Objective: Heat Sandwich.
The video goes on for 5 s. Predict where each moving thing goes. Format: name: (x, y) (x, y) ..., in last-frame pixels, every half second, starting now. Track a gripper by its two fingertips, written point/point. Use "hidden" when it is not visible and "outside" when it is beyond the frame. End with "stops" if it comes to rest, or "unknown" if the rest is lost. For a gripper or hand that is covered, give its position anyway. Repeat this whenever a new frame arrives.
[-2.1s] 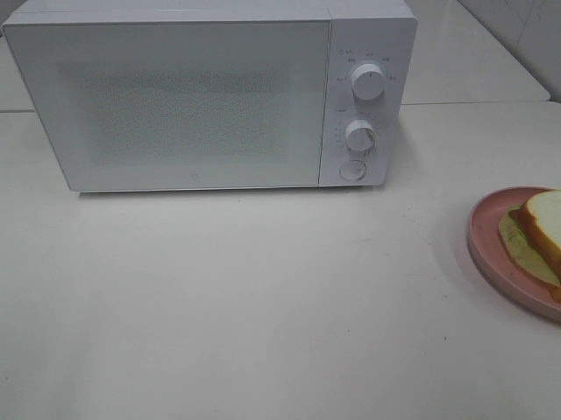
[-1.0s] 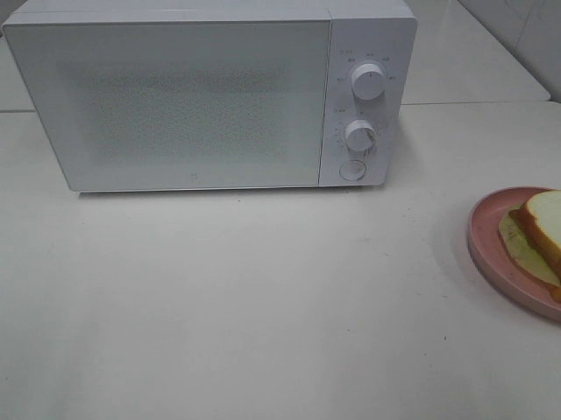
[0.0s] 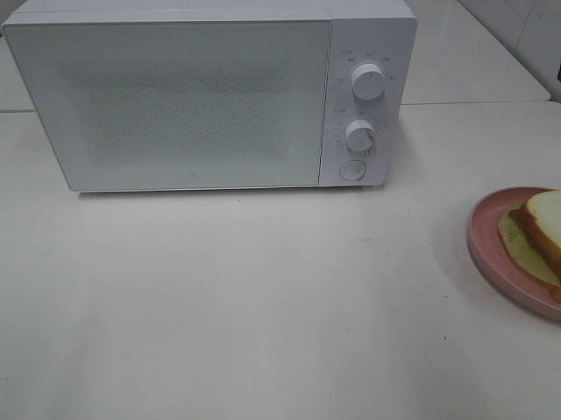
black robot gripper: outside outside (430, 118)/(436, 112) (385, 152)/(393, 148) (372, 174)/(379, 173) (382, 169)/(386, 171) (396, 167)/(398, 173) (396, 189)/(397, 195) (382, 198)/(383, 204) (360, 184)/(361, 190) (352, 170)/(352, 175)

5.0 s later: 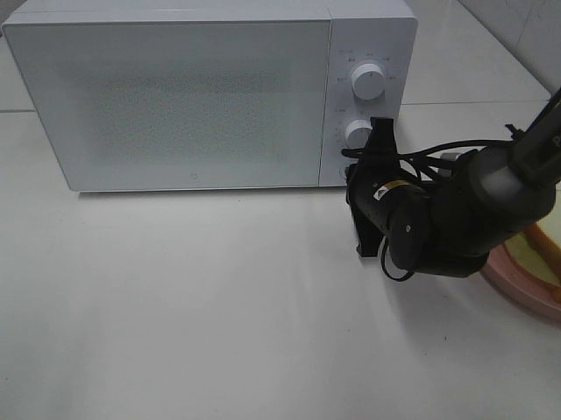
white microwave door: (179, 106) (178, 107) (178, 108) (165, 131) (129, 178) (104, 200) stops
black robot gripper: (352, 170)/(352, 175) (351, 168)/(352, 174) (351, 167)/(352, 172) (351, 166)/(352, 171) (351, 166)/(352, 171) (353, 168)/(354, 173) (358, 172)/(359, 178) (343, 180)/(345, 185) (357, 211)/(364, 210) (386, 232)/(411, 223) (418, 242)/(468, 223)

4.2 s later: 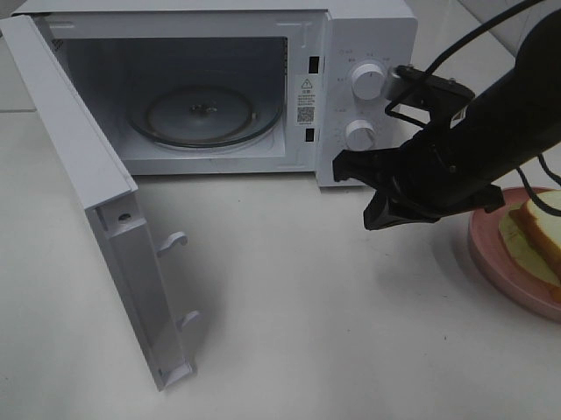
pink plate with sandwich: (542, 249) (542, 249) (542, 249) (542, 249) (542, 249) (542, 249) (542, 249) (545, 249) (549, 249) (553, 247) (553, 242)
black robot gripper: (367, 227)/(377, 222) (399, 236)/(434, 223) (431, 245)/(491, 223) (454, 258)/(534, 230) (448, 280)/(522, 254) (451, 287)/(518, 263) (454, 294)/(514, 273) (475, 287)/(505, 272) (492, 281)/(503, 268) (500, 281)/(510, 267) (501, 281)/(512, 266)

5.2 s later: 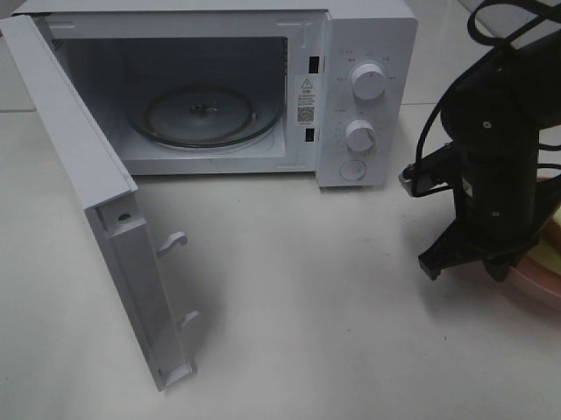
pink plate with sandwich: (552, 240) (536, 234) (520, 229) (503, 224) (430, 200) (364, 184) (337, 189) (335, 188) (329, 187) (307, 181) (280, 176)
black robot gripper: (499, 280)/(510, 265) (492, 272)/(501, 257) (485, 264)/(491, 249) (478, 255)/(482, 241) (443, 221)/(445, 205) (406, 202)/(410, 186) (389, 203)/(394, 186) (400, 201)/(405, 185) (397, 198)/(403, 182) (375, 193)/(380, 177) (343, 188)/(348, 172)

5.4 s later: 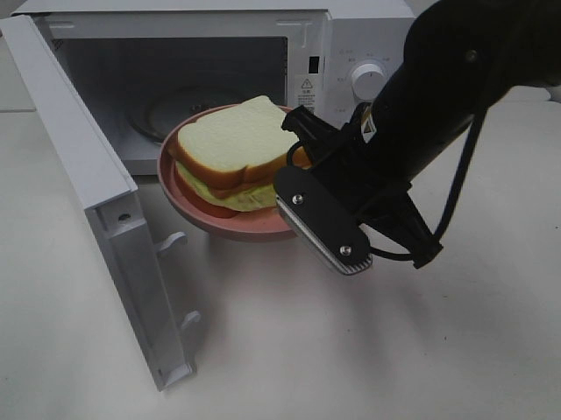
pink plate with sandwich: (248, 169) (209, 152) (189, 144) (191, 133) (192, 121) (192, 113) (189, 110) (200, 107) stops
black robot gripper: (307, 181)/(312, 166) (262, 165)/(266, 150) (231, 159)/(235, 145) (223, 151)/(226, 138) (215, 143)/(217, 131) (208, 137)/(210, 126) (202, 134)/(203, 123) (209, 130)/(210, 119) (209, 135)/(211, 110) (217, 145)/(221, 106) (240, 154)/(245, 93)

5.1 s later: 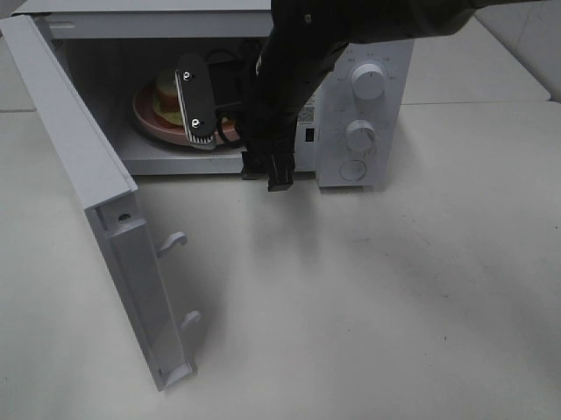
black robot gripper: (245, 156)/(250, 90) (276, 181)/(285, 78) (315, 199)/(339, 80) (373, 225)/(415, 98) (454, 261)/(510, 128) outside outside outside outside outside outside

